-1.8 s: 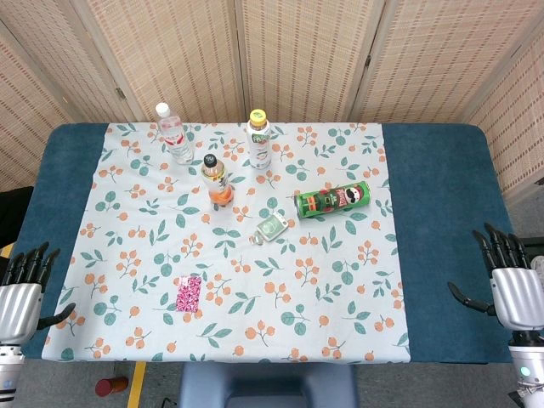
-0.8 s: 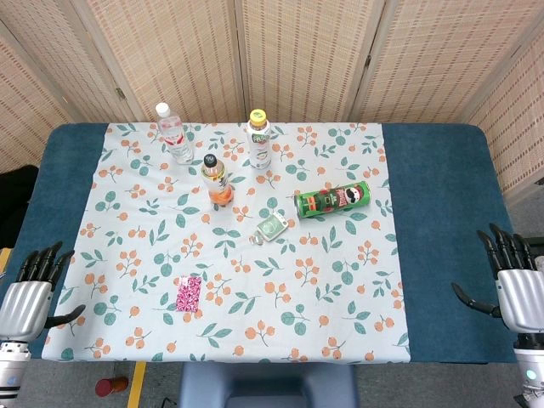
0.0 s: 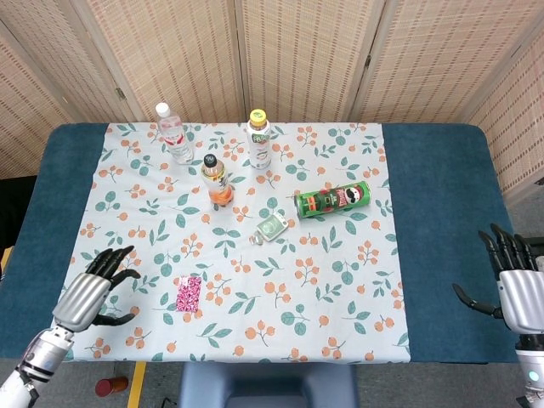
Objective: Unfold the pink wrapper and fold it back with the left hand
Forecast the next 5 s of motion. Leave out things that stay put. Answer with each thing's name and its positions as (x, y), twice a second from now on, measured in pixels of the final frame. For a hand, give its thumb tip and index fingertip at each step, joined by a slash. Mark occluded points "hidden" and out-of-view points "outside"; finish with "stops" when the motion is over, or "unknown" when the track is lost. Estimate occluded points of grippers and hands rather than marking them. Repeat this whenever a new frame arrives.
pink patterned card 1: (189, 294) (189, 294) (189, 294) (189, 294) (187, 294) (183, 293) (182, 292) (182, 292) (176, 292) (158, 293) (148, 293)
pink patterned card 2: (189, 294) (189, 294) (189, 294) (189, 294) (188, 294) (185, 293) (184, 293) (184, 293) (177, 293) (158, 293) (148, 293)
left robot hand: (134, 315)/(139, 276) (162, 326)/(176, 290) (176, 326)/(190, 291) (181, 326)/(194, 293) (183, 327)/(196, 294) (163, 323)/(173, 290) (176, 323)/(187, 289) (184, 326)/(196, 292) (179, 325)/(190, 293) (161, 324)/(170, 291) (150, 324)/(157, 289)

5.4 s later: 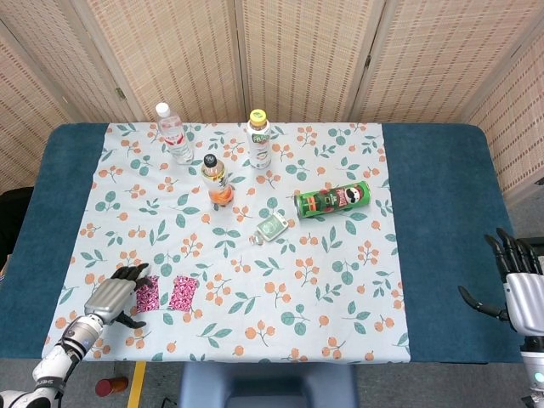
pink patterned card 1: (147, 293) (147, 293) (147, 293) (148, 292) (148, 290) (148, 289) (148, 283) (149, 278) (149, 276) (149, 276) (150, 269)
left robot hand: (145, 324)/(152, 286) (145, 313)/(153, 270) (144, 310)/(151, 267) (143, 304)/(151, 260) (147, 294)/(155, 251) (149, 297)/(158, 254) (149, 293)/(159, 249) (150, 290)/(160, 245) (150, 295)/(162, 248) (150, 295)/(160, 250) (147, 286)/(157, 242)
right robot hand: (459, 286)/(485, 235) (459, 287)/(486, 236) (461, 289)/(488, 237) (463, 289)/(490, 238) (464, 290)/(492, 239) stops

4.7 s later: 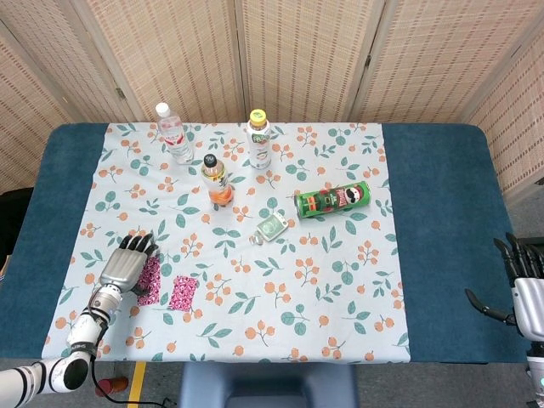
pink patterned card 1: (149, 273) (150, 267) (150, 267) (150, 266) (152, 258) (152, 252) stops
left robot hand: (148, 292)/(158, 247) (147, 283)/(156, 238) (150, 282)/(159, 238) (150, 283)/(158, 239) (148, 276)/(156, 232) (150, 270)/(155, 226) (152, 269)/(156, 224) (159, 294)/(173, 252) (174, 311)/(189, 272) stops

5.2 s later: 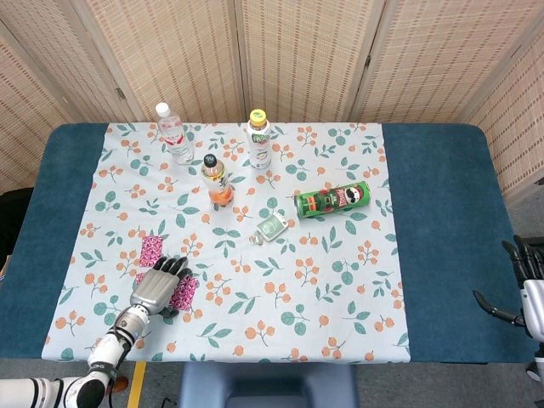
pink patterned card 3: (183, 293) (183, 293) (184, 292) (174, 282) (159, 267) (146, 248) stops
left robot hand: (178, 312)/(191, 273) (178, 312)/(191, 275) (180, 310)/(191, 274) (171, 300)/(180, 264) (157, 286)/(166, 249) (142, 266)/(151, 229) (139, 267)/(150, 231) (141, 270)/(149, 232) (133, 300)/(139, 263) (142, 307)/(149, 270) (146, 307)/(152, 268)

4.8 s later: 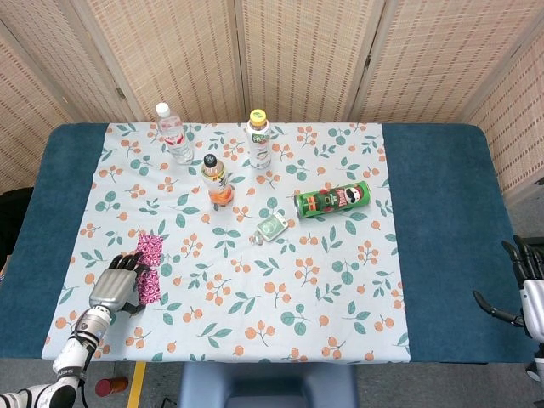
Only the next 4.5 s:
pink patterned card 2: (149, 286) (150, 287) (150, 288) (148, 288) (147, 288) (147, 277) (146, 259) (145, 250) stops
left robot hand: (144, 306)/(150, 269) (147, 309)/(155, 268) (150, 309)/(156, 270) (147, 308)/(152, 269) (145, 308)/(150, 270) (144, 296)/(148, 259) (143, 277)/(151, 242) (141, 267)/(151, 232) (138, 267)/(146, 228) (128, 259)/(126, 217)
right robot hand: (473, 292)/(502, 242) (475, 292)/(505, 243) (476, 292)/(506, 243) (476, 293)/(506, 243) (476, 292)/(506, 243) (477, 294)/(507, 244) (478, 295)/(509, 245) stops

